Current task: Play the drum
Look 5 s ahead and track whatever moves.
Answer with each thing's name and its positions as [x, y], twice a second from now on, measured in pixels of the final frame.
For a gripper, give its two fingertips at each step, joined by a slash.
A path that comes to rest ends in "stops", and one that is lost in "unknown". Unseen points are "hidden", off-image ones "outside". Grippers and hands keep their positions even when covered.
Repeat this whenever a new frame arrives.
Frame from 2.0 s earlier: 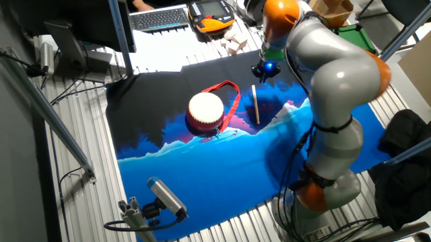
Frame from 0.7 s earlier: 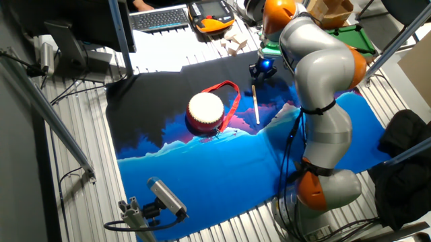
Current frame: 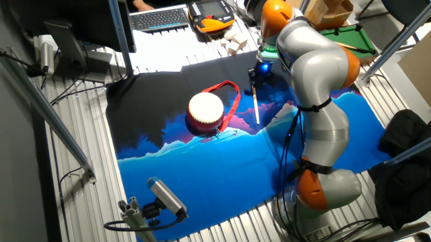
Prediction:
wooden drumstick: [256, 104] [256, 104] [256, 104] [256, 104] [256, 104] [256, 104] [256, 104] [257, 104] [257, 101] [255, 97] [250, 95]

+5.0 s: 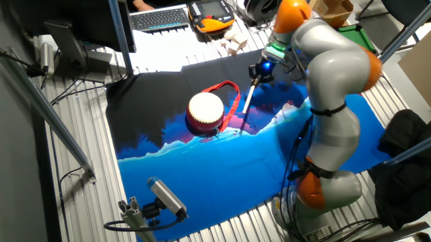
wooden drumstick: [250, 95] [250, 91] [252, 92] [254, 93] [246, 90] [235, 85] [230, 83] [225, 87] [220, 93] [224, 88] [220, 94]
gripper: [252, 84]/[254, 85] [254, 79]/[256, 81] [254, 79]/[257, 80] [254, 79]/[257, 80] [252, 78]/[255, 79] [240, 73]/[243, 75] [232, 75]/[235, 76] [229, 78]/[231, 80] [227, 80]/[230, 81] stops

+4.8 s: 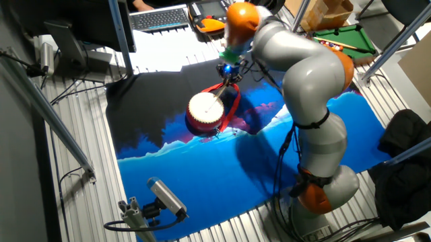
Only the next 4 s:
wooden drumstick: [218, 95] [224, 92] [232, 91] [239, 92] [245, 93] [247, 104] [251, 112] stops
gripper: [225, 82]/[228, 84] [228, 80]/[231, 81] [232, 80]/[234, 80] [240, 81]/[243, 81] [243, 81]/[246, 81] [242, 80]/[247, 81] [244, 79]/[253, 79] [255, 76]/[257, 76] [259, 78]/[259, 78]

